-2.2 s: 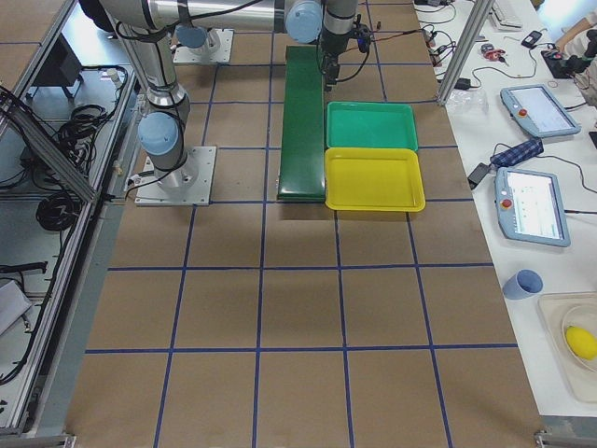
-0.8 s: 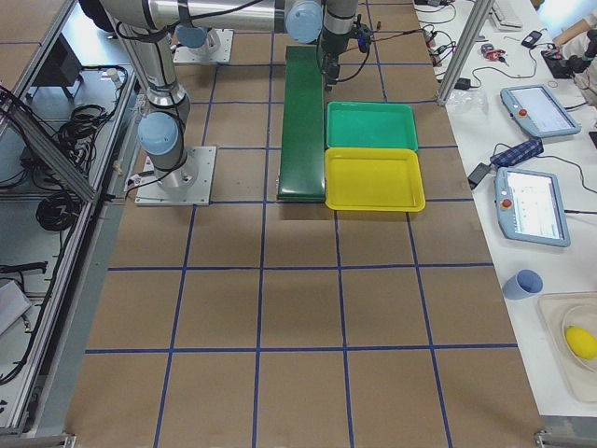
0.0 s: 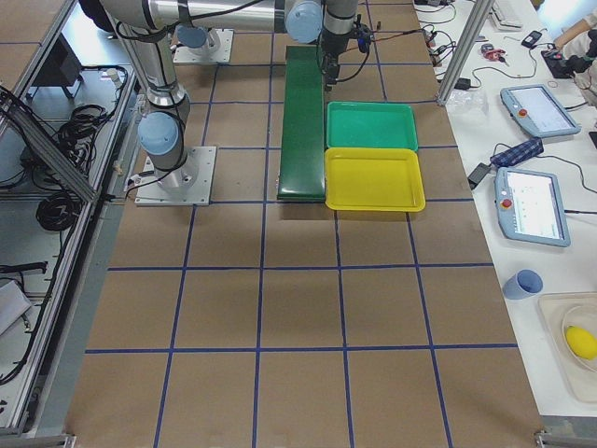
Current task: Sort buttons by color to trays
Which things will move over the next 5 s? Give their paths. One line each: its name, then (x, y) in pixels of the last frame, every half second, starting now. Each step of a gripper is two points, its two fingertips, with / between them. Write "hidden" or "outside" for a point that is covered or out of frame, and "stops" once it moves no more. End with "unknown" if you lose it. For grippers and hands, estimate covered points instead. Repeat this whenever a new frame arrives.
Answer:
robot's left gripper: outside outside outside outside/(338, 5) (344, 5)/(346, 15) (345, 13)/(346, 22) (348, 12)/(350, 21) (348, 15)/(350, 24) (348, 16)/(349, 25) (348, 18)/(349, 26) (347, 11)/(348, 20)

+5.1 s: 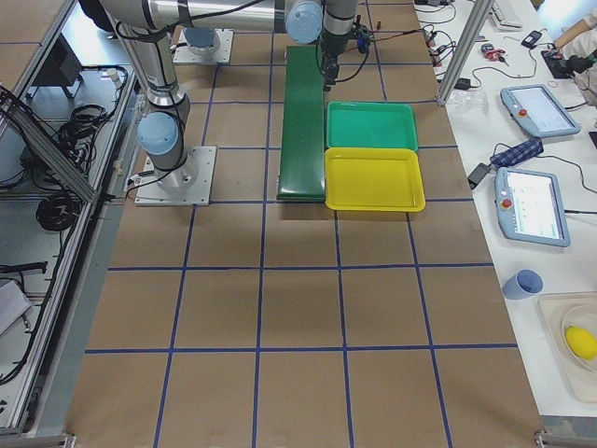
plain orange cylinder: hidden hidden hidden hidden (307, 49) (307, 51) (307, 54) (307, 57) (307, 61) (307, 64) (307, 66)
robot's left gripper: (346, 11)/(346, 20) (327, 22)/(325, 32) (314, 35)/(312, 44) (311, 40)/(309, 49) (309, 41)/(307, 50) (315, 36)/(313, 45) (327, 23)/(328, 32) (335, 28)/(338, 38) (336, 38)/(342, 48) (329, 41)/(335, 52) (327, 43)/(333, 54)

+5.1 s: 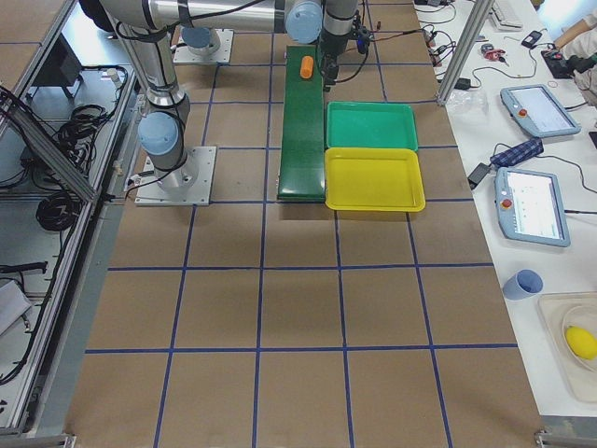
plain orange cylinder: (307, 67) (307, 71) (306, 74) (306, 77) (306, 81) (306, 84) (306, 88) (306, 92) (306, 95) (305, 99) (305, 103)
orange cylinder with white print: hidden hidden hidden hidden hidden hidden (306, 55) (307, 58) (307, 61) (306, 64) (306, 67)
robot's left gripper: (326, 43)/(333, 54) (328, 47)/(332, 53) (333, 35)/(338, 40) (326, 30)/(335, 33) (310, 38)/(320, 41) (302, 47)/(312, 50) (299, 44)/(316, 49) (307, 22)/(322, 30) (314, 7)/(320, 17) (314, 14)/(315, 24) (314, 25)/(310, 34)
robot's right gripper: (323, 71)/(326, 90) (323, 71)/(326, 90) (323, 71)/(326, 90) (323, 71)/(326, 91) (319, 75)/(321, 94) (316, 77)/(319, 96) (320, 77)/(323, 96) (326, 85)/(328, 105) (328, 87)/(329, 106) (326, 85)/(328, 104) (322, 88)/(324, 106)

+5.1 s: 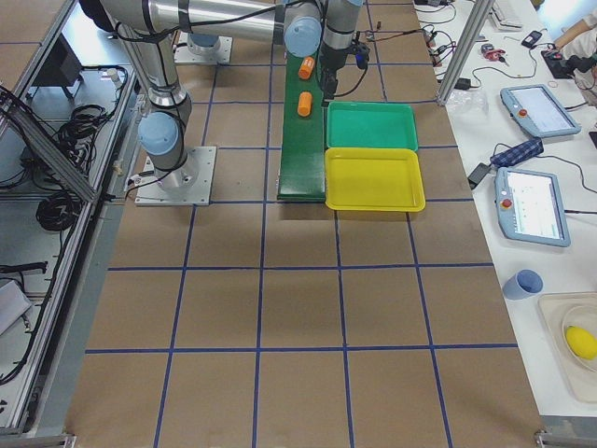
plain orange cylinder: (305, 104) (304, 107) (304, 111) (304, 115) (304, 118) (304, 122) (304, 126) (304, 130) (304, 135) (304, 139) (304, 143)
orange cylinder with white print: (306, 68) (306, 72) (305, 74) (305, 77) (305, 81) (305, 84) (305, 87) (305, 91) (305, 94) (305, 98) (305, 102)
robot's left gripper: (314, 28)/(309, 36) (315, 34)/(311, 41) (316, 35)/(315, 38) (322, 24)/(322, 27) (317, 37)/(317, 41) (311, 45)/(310, 49) (315, 33)/(313, 43) (320, 10)/(320, 20) (318, 10)/(316, 19) (317, 20)/(315, 30) (317, 25)/(315, 34)

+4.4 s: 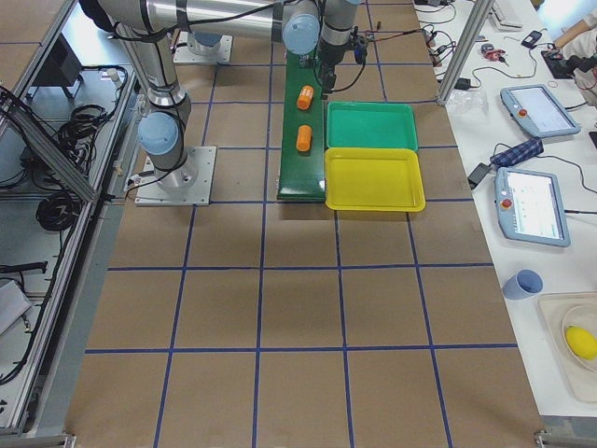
plain orange cylinder: (304, 138) (304, 142) (304, 146) (304, 151) (304, 155) (304, 159) (304, 164) (303, 168) (303, 173) (303, 178) (303, 182)
orange cylinder with white print: (305, 97) (305, 101) (305, 105) (305, 109) (305, 112) (305, 116) (305, 120) (305, 123) (305, 128) (305, 132) (305, 135)
green push button: (308, 62) (308, 64) (308, 67) (308, 71) (308, 74) (308, 77) (308, 80) (308, 84) (308, 88) (308, 91) (308, 94)
robot's left gripper: (318, 19)/(315, 29) (317, 25)/(315, 34) (318, 27)/(317, 32) (322, 17)/(323, 21) (322, 20)/(323, 24) (315, 35)/(316, 39) (313, 41)/(314, 45) (312, 42)/(313, 48) (319, 24)/(320, 34) (323, 3)/(323, 13) (322, 7)/(321, 16)

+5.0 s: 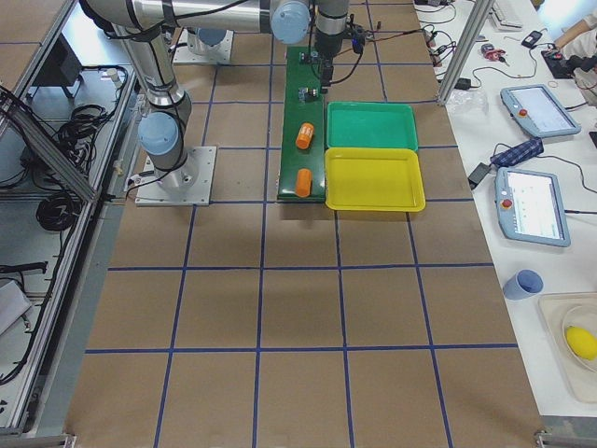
plain orange cylinder: (303, 182) (303, 189) (301, 199) (296, 218) (291, 234) stops
orange cylinder with white print: (305, 135) (304, 140) (304, 144) (304, 148) (304, 153) (304, 157) (304, 161) (304, 165) (304, 170) (304, 175) (304, 180)
green push button: (308, 94) (308, 98) (308, 101) (307, 105) (307, 109) (307, 113) (307, 116) (307, 120) (307, 124) (307, 128) (306, 132)
robot's left gripper: (322, 7)/(321, 15) (320, 16)/(317, 24) (318, 22)/(317, 26) (325, 15)/(324, 18) (327, 22)/(327, 25) (315, 39)/(315, 42) (313, 46)/(313, 50) (316, 40)/(316, 47) (323, 12)/(323, 21) (314, 0)/(312, 8) (313, 4)/(311, 13)
robot's right gripper: (321, 74)/(323, 92) (332, 84)/(334, 102) (336, 93)/(338, 112) (335, 97)/(335, 117) (330, 100)/(330, 121) (326, 104)/(326, 125) (321, 108)/(320, 129) (313, 118)/(310, 139) stops

